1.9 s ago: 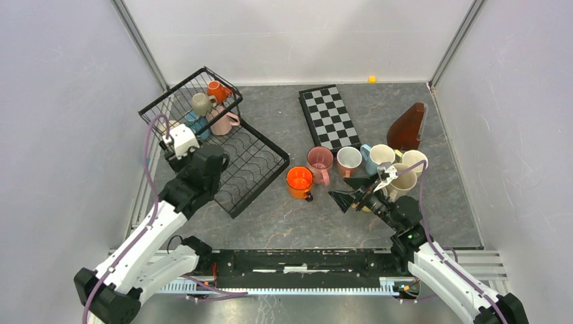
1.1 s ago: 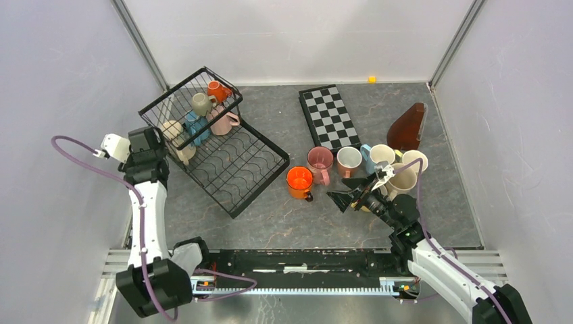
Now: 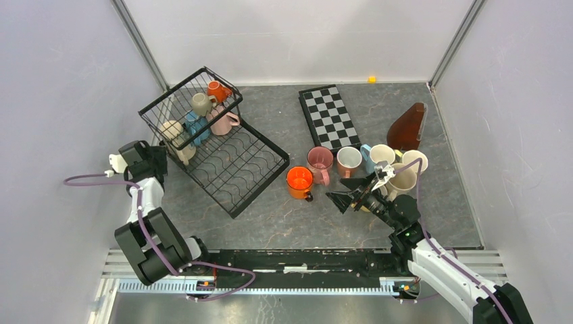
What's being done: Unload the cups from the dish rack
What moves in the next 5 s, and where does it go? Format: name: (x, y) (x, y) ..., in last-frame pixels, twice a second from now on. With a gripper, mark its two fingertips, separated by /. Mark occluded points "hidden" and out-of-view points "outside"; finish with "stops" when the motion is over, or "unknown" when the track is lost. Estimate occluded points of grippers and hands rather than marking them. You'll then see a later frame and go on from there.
robot's left gripper: (164, 161)/(163, 148) (167, 158)/(165, 145) (176, 159)/(175, 146) (176, 158)/(175, 147) (180, 157)/(179, 148) (186, 154)/(185, 149) (185, 155)/(185, 151) (178, 159)/(177, 154) (170, 156)/(169, 150) (158, 158)/(156, 152) (154, 148)/(151, 142)

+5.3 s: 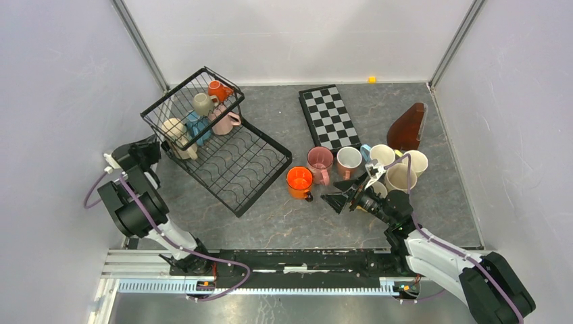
black wire dish rack: (217, 141) (218, 141) (223, 139) (227, 137) (229, 136) (229, 136) (229, 136) (231, 135) stops
tall cream floral mug: (180, 139) (181, 139) (185, 141) (190, 142) (192, 143) (194, 144) (199, 144) (203, 145) (209, 147) (212, 148) (213, 149)
small grey-beige cup: (205, 104) (206, 104) (209, 103) (212, 102) (214, 102) stops
robot's left gripper: (157, 141)/(155, 135) (164, 140)/(163, 135) (171, 148)/(169, 142) (177, 151)/(176, 146) (171, 142)/(170, 136) (178, 141)/(177, 135) (187, 137)/(186, 132) (191, 137)/(190, 134) (198, 139)/(198, 137) (202, 140)/(202, 139) (202, 142)/(202, 141)

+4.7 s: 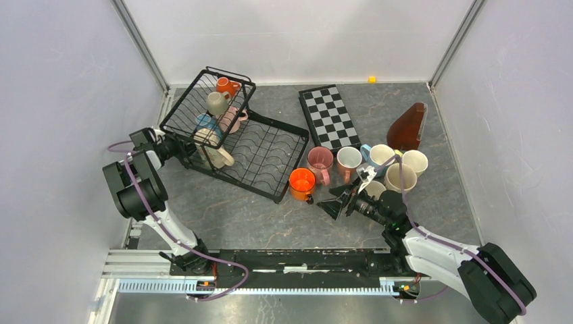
tall cream floral mug: (213, 149) (213, 149) (213, 149) (213, 149) (213, 149) (213, 149) (216, 150) (220, 151) (224, 153) (234, 153) (249, 152)
robot's left gripper: (204, 141)/(204, 141) (195, 137)/(195, 135) (174, 150)/(176, 144) (177, 169)/(180, 160) (190, 186)/(201, 171) (194, 194)/(212, 178) (195, 186)/(213, 170) (195, 182)/(213, 166) (194, 181)/(213, 165) (201, 177)/(219, 162) (220, 178)/(236, 167)
robot's right gripper: (317, 202)/(329, 190) (317, 203)/(328, 191) (312, 187)/(327, 173) (283, 173)/(298, 154) (251, 164)/(263, 143) (227, 160)/(237, 141) (221, 160)/(228, 147) (221, 155)/(224, 150) (230, 158)/(232, 155) (248, 160)/(250, 157) (257, 157)/(260, 154)

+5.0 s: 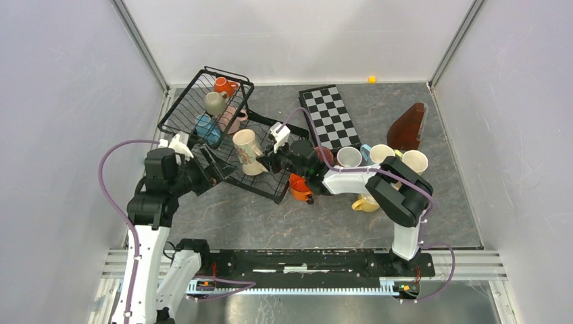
tall cream floral mug: (250, 152) (256, 151) (263, 150) (272, 142) (282, 123) (296, 106) (303, 101) (307, 99) (312, 98) (323, 95) (334, 92)
robot's left gripper: (220, 178)/(236, 167) (234, 179)/(248, 169) (240, 178)/(253, 167) (254, 171)/(269, 159) (261, 151)/(271, 133) (275, 138)/(278, 116) (286, 130)/(285, 108) (295, 127)/(292, 104) (303, 110)/(295, 90) (314, 88)/(309, 79) (322, 81)/(321, 79)
robot's right gripper: (257, 157)/(261, 154) (261, 151)/(264, 149) (267, 149)/(270, 147) (274, 142)/(277, 141) (286, 119)/(289, 119) (304, 102)/(308, 102) (313, 98)/(316, 98) (316, 96)/(319, 97) (325, 96)/(327, 97) (335, 93)/(335, 94) (343, 100)/(343, 101)

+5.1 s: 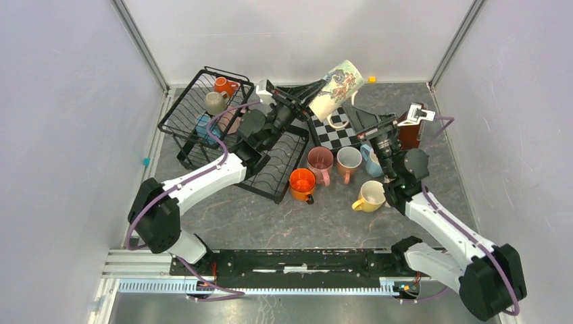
tall cream floral mug: (337, 91) (332, 99) (322, 118) (311, 165) (324, 190) (330, 194) (335, 195) (338, 195) (340, 194) stops
robot's left gripper: (325, 82)/(324, 80) (326, 82)/(326, 80) (318, 104)/(319, 102) (322, 158)/(325, 158) (336, 193)/(339, 194) (342, 198)/(345, 199) (349, 195)/(352, 196) (347, 194)/(353, 196) (343, 183)/(361, 188) (331, 164)/(359, 171) (282, 140)/(312, 144)
robot's right gripper: (345, 104)/(346, 104) (344, 118)/(358, 121) (375, 122)/(400, 126) (374, 114)/(404, 117) (386, 106)/(414, 113) (389, 110)/(414, 117) (385, 117)/(410, 122) (383, 119)/(408, 125) (384, 119)/(408, 124) (383, 119)/(408, 123) (379, 124)/(403, 127)

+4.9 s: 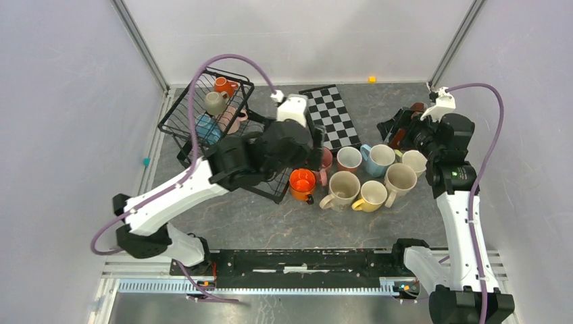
robot's left gripper: (291, 145)/(321, 151) (211, 117)/(240, 107) (163, 109)/(183, 90) (157, 121)/(167, 99) (158, 126)/(156, 104) (167, 134)/(160, 118) (176, 134)/(170, 124) (185, 130)/(182, 125) (189, 123)/(187, 119) (189, 118)/(187, 115) (200, 117)/(198, 114)
robot's right gripper: (380, 124)/(404, 127) (369, 127)/(392, 127) (355, 133)/(378, 130) (350, 137)/(372, 134) (345, 138)/(367, 134) (341, 141)/(363, 136) (334, 144)/(355, 139) (330, 144)/(351, 138) (327, 146)/(348, 139) (325, 148)/(346, 140) (325, 153)/(345, 145)

